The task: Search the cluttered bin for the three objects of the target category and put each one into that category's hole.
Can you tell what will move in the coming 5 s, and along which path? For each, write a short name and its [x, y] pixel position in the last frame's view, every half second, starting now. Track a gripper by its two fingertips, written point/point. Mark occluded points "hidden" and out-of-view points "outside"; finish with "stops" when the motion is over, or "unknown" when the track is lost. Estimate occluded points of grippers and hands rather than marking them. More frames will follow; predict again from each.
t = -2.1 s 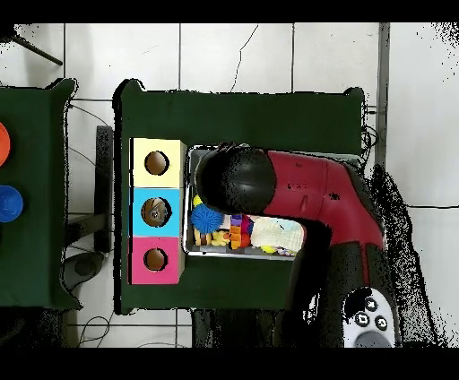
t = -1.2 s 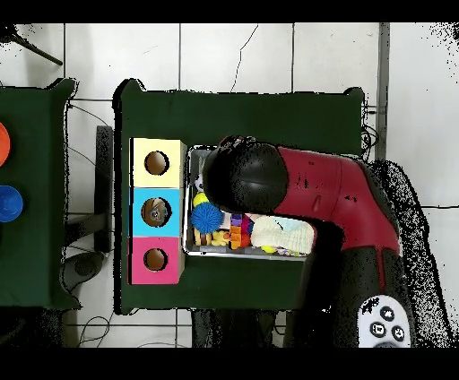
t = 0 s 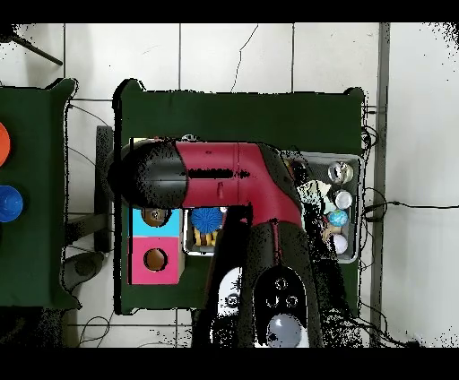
crushed clear plastic bottle: [189, 147] hidden [165, 161] [164, 166] [161, 177] [156, 188] [153, 193] [153, 191] [155, 193] [154, 196] [155, 201]
gripper: [190, 149]/[200, 153] [175, 159]/[185, 162] [171, 164]/[180, 167] [170, 168]/[179, 171] [169, 179]/[177, 181] [163, 189]/[171, 192] [153, 194]/[161, 197] [154, 190]/[162, 194] [158, 191]/[166, 195] [156, 193]/[163, 197] [152, 197]/[160, 201]

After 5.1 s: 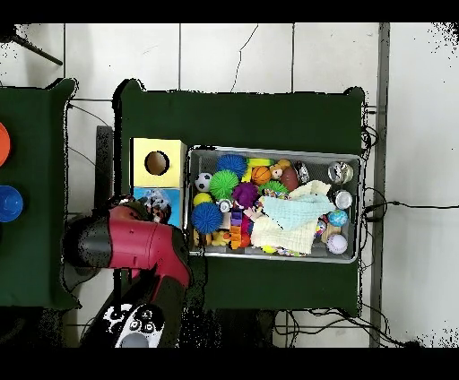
gripper: [152, 199]/[160, 203] [156, 210]/[160, 212] [156, 212]/[160, 213] [153, 209]/[166, 216] [153, 209]/[167, 217] [151, 216]/[165, 225] [156, 212]/[169, 222] [186, 193]/[200, 203] [216, 171]/[229, 181] [241, 166]/[254, 176] [270, 167]/[282, 178]

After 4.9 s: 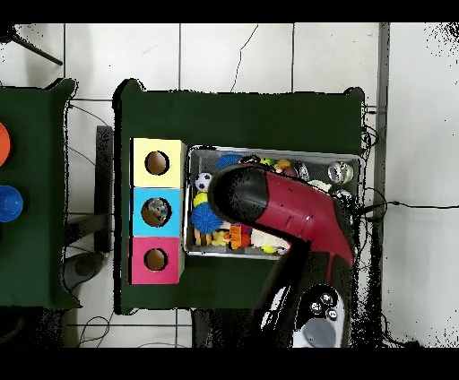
light blue cloth: hidden [296, 211] hidden hidden [296, 211] [298, 211] [300, 211] [301, 212] stops
cream cloth: [290, 222] [290, 222] [290, 222] [290, 222] [290, 221] [291, 220] [293, 219] [296, 217] [298, 216] stops
multicoloured patterned cloth: hidden hidden hidden hidden hidden [274, 204] [274, 204] [273, 209] [273, 216] [272, 218] [272, 210]
gripper: [263, 167]/[276, 178] [286, 168]/[298, 179] [285, 177]/[298, 187] [274, 189]/[287, 197] [267, 197]/[280, 204] [269, 204]/[282, 211] [275, 214]/[287, 221] [276, 220]/[288, 228] [277, 225]/[288, 232] [282, 230]/[282, 230] [281, 224]/[281, 224]

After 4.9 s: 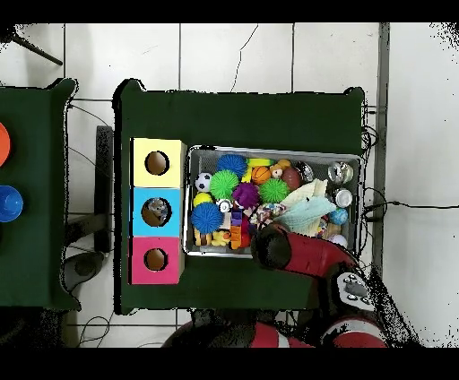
light blue cloth: [306, 214] [298, 201] [288, 185] [273, 173] [255, 165] [242, 163] [241, 167] [245, 167] stops
cream cloth: [300, 215] [298, 210] [287, 201] [275, 191] [263, 185] [252, 183] [250, 186] [248, 188] stops
multicoloured patterned cloth: [273, 214] [268, 194] [256, 175] [246, 167] [232, 171] [223, 170] [225, 168] hidden hidden hidden hidden
gripper: [281, 226]/[281, 226] [282, 211]/[282, 211] [280, 192]/[280, 192] [261, 178]/[261, 178] [240, 169]/[240, 169] [221, 170]/[221, 170] [217, 177]/[217, 177] [222, 181]/[235, 187] [229, 188]/[242, 195] [227, 198]/[240, 207] [250, 184]/[263, 193]

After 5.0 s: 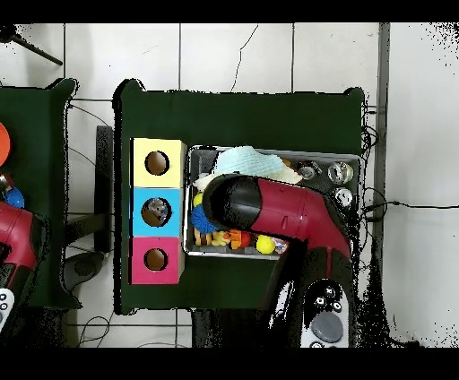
gripper: [253, 182]/[267, 191] [278, 173]/[292, 182] [293, 175]/[306, 184] [304, 184]/[317, 193] [310, 185]/[322, 194] [311, 183]/[322, 192] [317, 179]/[328, 188] [323, 182]/[333, 191] [325, 184]/[335, 194] [315, 188]/[324, 198] [306, 192]/[315, 201]

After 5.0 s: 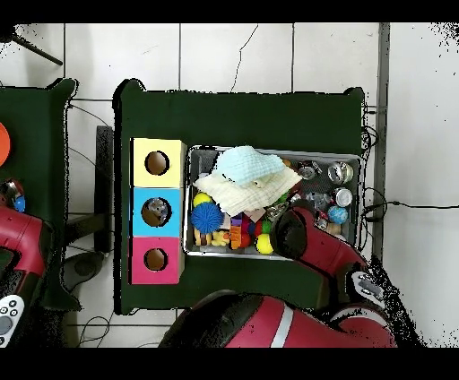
crushed bottle with blue label: [318, 202] [318, 202] [318, 202] [318, 202] [318, 202] [317, 202] [314, 196] [310, 185] [310, 181] [314, 181] [315, 181]
gripper: [306, 192]/[316, 201] [304, 197]/[313, 207] [300, 202]/[310, 211] [304, 203]/[314, 212] [314, 204]/[324, 213] [322, 208]/[331, 218] [318, 206]/[327, 216] [313, 192]/[322, 202] [308, 185]/[317, 193] [300, 182]/[309, 190] [299, 179]/[308, 187]

